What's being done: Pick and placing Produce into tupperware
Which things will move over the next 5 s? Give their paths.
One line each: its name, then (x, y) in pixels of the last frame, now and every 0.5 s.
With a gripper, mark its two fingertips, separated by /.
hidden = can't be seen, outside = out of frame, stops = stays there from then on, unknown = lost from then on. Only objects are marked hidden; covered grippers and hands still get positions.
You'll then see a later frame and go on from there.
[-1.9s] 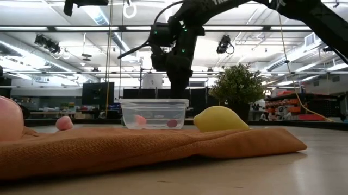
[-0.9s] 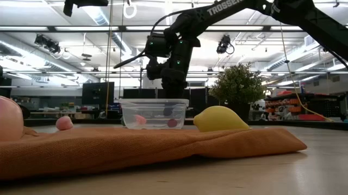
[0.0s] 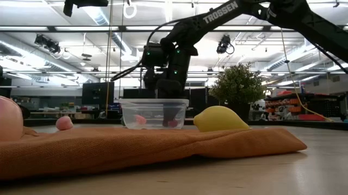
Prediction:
robot's right gripper: (166, 124)/(167, 125) (168, 125)/(169, 125) (168, 125)/(170, 125) (165, 119)/(167, 119) (157, 105)/(159, 107) (158, 105)/(160, 107) (168, 89)/(169, 92) (174, 34)/(175, 42) (212, 51)/(209, 59) (240, 55)/(240, 65) (236, 88)/(235, 95)

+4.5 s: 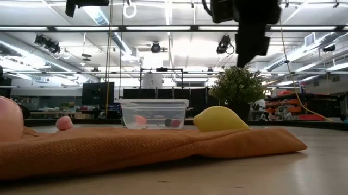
yellow lemon: (221, 121) (221, 121) (221, 121) (221, 121) (221, 121) (221, 121) (221, 121) (223, 83) (214, 60) (197, 65) (179, 77)
robot's right gripper: (240, 55)/(240, 65) (236, 88)/(235, 95) (233, 93)/(229, 105) (230, 87)/(222, 97) (220, 102)/(209, 110) (232, 126)/(217, 130) (224, 127)/(216, 129) (225, 93)/(218, 99) (215, 53)/(210, 61) (197, 66)/(196, 70) (179, 78)/(180, 81)

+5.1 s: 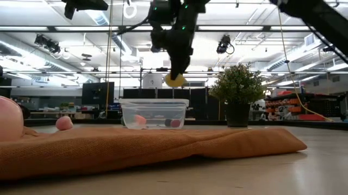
yellow lemon: (175, 80) (169, 99) (165, 107) (163, 110) (162, 115) (164, 119) stops
robot's right gripper: (174, 80)/(175, 82) (168, 99)/(169, 100) (162, 107)/(164, 108) (160, 108)/(162, 108) (161, 117)/(162, 117) (161, 120)/(163, 119) (163, 120)/(164, 119) (160, 114)/(162, 112) (162, 76)/(165, 78) (190, 44)/(191, 48) (236, 34)/(235, 40)

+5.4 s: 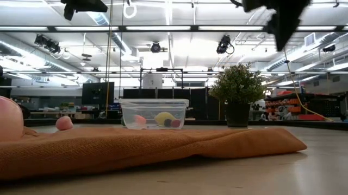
robot's left gripper: (107, 11)/(108, 10) (99, 0)/outside outside (42, 12)/outside outside (9, 76)/outside (20, 71)/outside (36, 71)/outside (30, 93)/outside (26, 116)/outside (36, 116)/outside
robot's right gripper: (281, 43)/(279, 51) (298, 68)/(295, 76) (293, 70)/(289, 76) (283, 72)/(280, 77) (280, 72)/(278, 77) stops

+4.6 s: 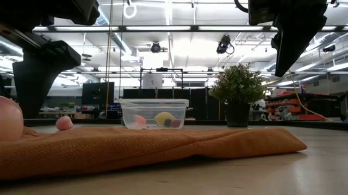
peach: (1, 120) (1, 120) (1, 120) (1, 120) (2, 111) (22, 95) (75, 85) (128, 74) (151, 78) (150, 94) (148, 100)
robot's left gripper: (27, 116)/outside (32, 124)/outside (29, 144)/outside (22, 145)/outside (15, 139)/outside (26, 123)/outside (88, 100)/(61, 96) (132, 88)/(124, 85) (154, 84)/(156, 81) (152, 103)/(154, 101) (147, 116)/(143, 116)
robot's right gripper: (280, 71)/(278, 76) (280, 71)/(278, 76) (280, 71)/(278, 76) (279, 70)/(277, 76) (279, 71)/(277, 76) (279, 71)/(277, 76) (282, 71)/(280, 76) (280, 71)/(279, 76) (273, 68)/(273, 74) (261, 68)/(263, 74) (259, 68)/(261, 74)

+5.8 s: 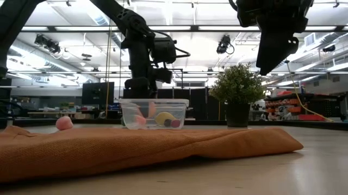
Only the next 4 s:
peach: (146, 109) (146, 110) (147, 110) (145, 112) (144, 116) stops
pink-red produce with green top: (135, 121) (135, 121) (135, 121) (133, 120) (129, 120) stops
robot's left gripper: (150, 115)/(146, 117) (149, 116)/(146, 116) (149, 115)/(147, 116) (145, 120)/(143, 121) (148, 120)/(145, 121) (147, 120)/(144, 121) (148, 91)/(147, 89) (127, 80)/(126, 76) (131, 83)/(130, 81)

